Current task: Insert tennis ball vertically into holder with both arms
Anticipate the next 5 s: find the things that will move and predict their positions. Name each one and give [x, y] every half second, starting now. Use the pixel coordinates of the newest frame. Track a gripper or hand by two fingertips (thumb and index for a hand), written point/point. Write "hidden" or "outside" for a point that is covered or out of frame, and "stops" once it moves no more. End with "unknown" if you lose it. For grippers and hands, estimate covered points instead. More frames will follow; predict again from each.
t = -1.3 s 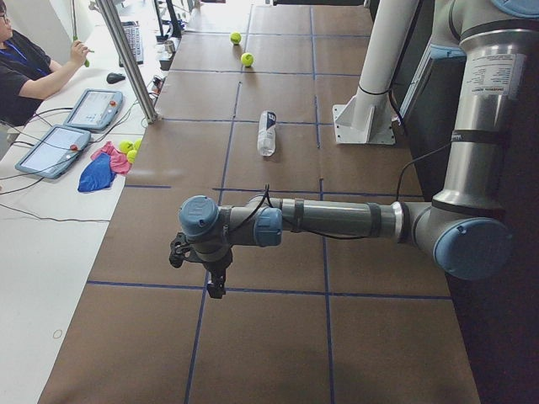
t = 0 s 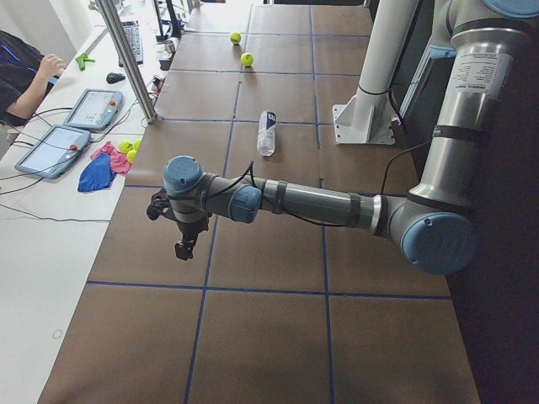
robot's left gripper: [191, 258]/[206, 232] [177, 218]/[198, 199] [187, 161]/[209, 151] [209, 129]/[230, 124] [239, 114]/[259, 112] [251, 99]/[271, 100] [257, 105]/[276, 107] [258, 114]/[277, 117] [259, 121]/[277, 123] [259, 126]/[277, 128] [260, 127]/[277, 129]

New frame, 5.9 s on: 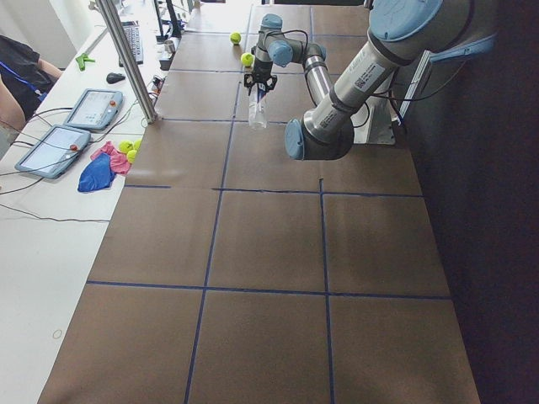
clear tennis ball can: [258, 106] [256, 93] [255, 80] [255, 84] [256, 97] [256, 104] stops
hand on the right: outside outside outside outside outside outside [2, 35]/[0, 29] [9, 35]/[8, 29] [17, 35]/[16, 29] outside outside
robot's left gripper: [249, 97]/[263, 98] [241, 72]/[255, 72] [244, 66]/[258, 63] [247, 68]/[262, 66] [249, 84]/[263, 82] [248, 90]/[263, 87] [246, 92]/[262, 89] [245, 94]/[262, 90] stops
robot's right gripper: [260, 8]/[257, 2] [260, 8]/[257, 2] [260, 8]/[257, 2] [260, 8]/[257, 2] [260, 8]/[256, 2] [260, 8]/[256, 2] [260, 8]/[256, 2] [257, 11]/[253, 4] [253, 21]/[250, 15] [248, 36]/[245, 28] [246, 49]/[242, 40]

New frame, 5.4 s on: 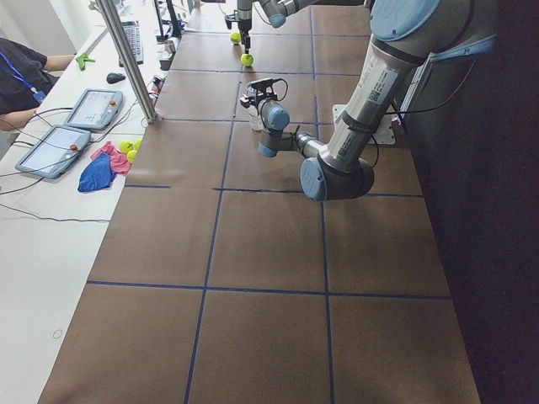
yellow tennis ball: [247, 60] [247, 60] [245, 59] [240, 57] [244, 50] [255, 53] [256, 63] [251, 72] [252, 75] [253, 77] [255, 82]
hand on the right: outside outside outside [72, 49]/[78, 49] [61, 55]/[66, 55] outside outside outside outside outside outside
robot's right gripper: [245, 57]/[241, 49] [248, 65]/[244, 56] [250, 69]/[246, 61] [242, 67]/[239, 61] [243, 59]/[241, 53] [256, 64]/[256, 58] [259, 75]/[260, 68] [253, 84]/[254, 76] [253, 88]/[255, 80] stops

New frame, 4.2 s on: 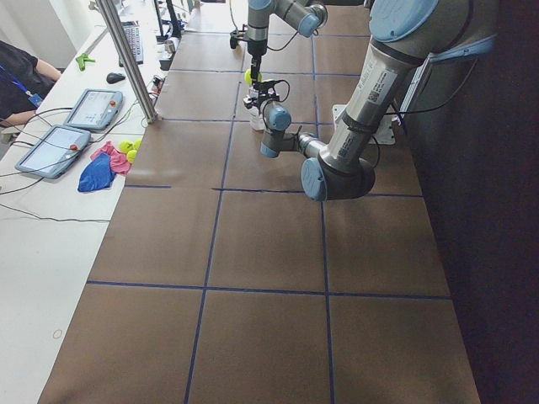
yellow tennis ball: [253, 77] [254, 77] [255, 89] [256, 107] [257, 124] stops
robot's right gripper: [254, 89]/[256, 80] [255, 89]/[256, 80] [256, 90]/[258, 80] [256, 90]/[258, 78] [254, 85]/[254, 74] [245, 67]/[244, 56] [238, 52]/[235, 41] [230, 35]/[225, 26] [227, 34]/[221, 26] [233, 38]/[227, 30] [236, 42]/[230, 33]

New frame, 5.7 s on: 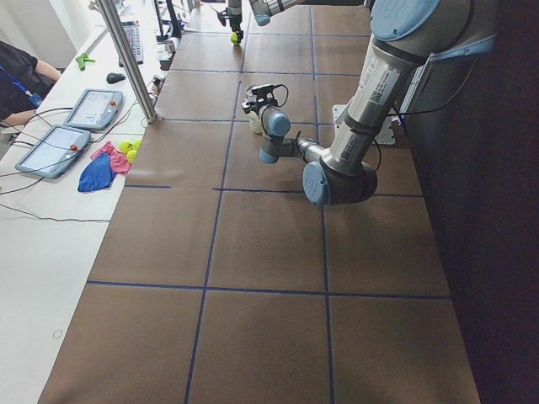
yellow tennis ball: [236, 38] [230, 30] [225, 22] [234, 33] [243, 45] [250, 58] [252, 75] [253, 91] [256, 113] stops
robot's left gripper: [246, 102]/[262, 99] [246, 102]/[262, 99] [247, 102]/[262, 98] [247, 102]/[262, 98] [247, 102]/[262, 98] [246, 101]/[262, 97] [246, 101]/[262, 97] [246, 101]/[262, 97] [246, 101]/[261, 97] [242, 98]/[259, 93] [241, 86]/[260, 81]
robot's right gripper: [238, 47]/[232, 39] [231, 42]/[226, 35] [227, 32]/[224, 26] [233, 40]/[233, 34] [242, 53]/[243, 47] [251, 70]/[253, 63] [252, 84]/[254, 76] [255, 87]/[257, 77] [256, 87]/[258, 76] [252, 77]/[253, 66] [242, 59]/[240, 48]

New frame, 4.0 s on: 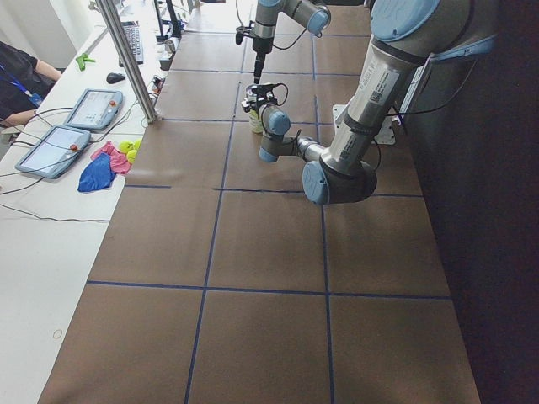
robot's left gripper: [246, 101]/[261, 97] [242, 97]/[259, 92] [241, 86]/[260, 81] [223, 85]/[242, 80] [194, 102]/[213, 96] [170, 127]/[189, 119] [153, 164]/[170, 153] [160, 220]/[177, 202] [185, 269]/[196, 243] [222, 291]/[227, 263] [246, 291]/[252, 263]
robot's right gripper: [256, 87]/[258, 76] [252, 76]/[252, 65] [241, 58]/[240, 47] [234, 35]/[230, 25] [236, 12]/[231, 3] [250, 2]/outside outside [266, 1]/outside [268, 2]/outside stops

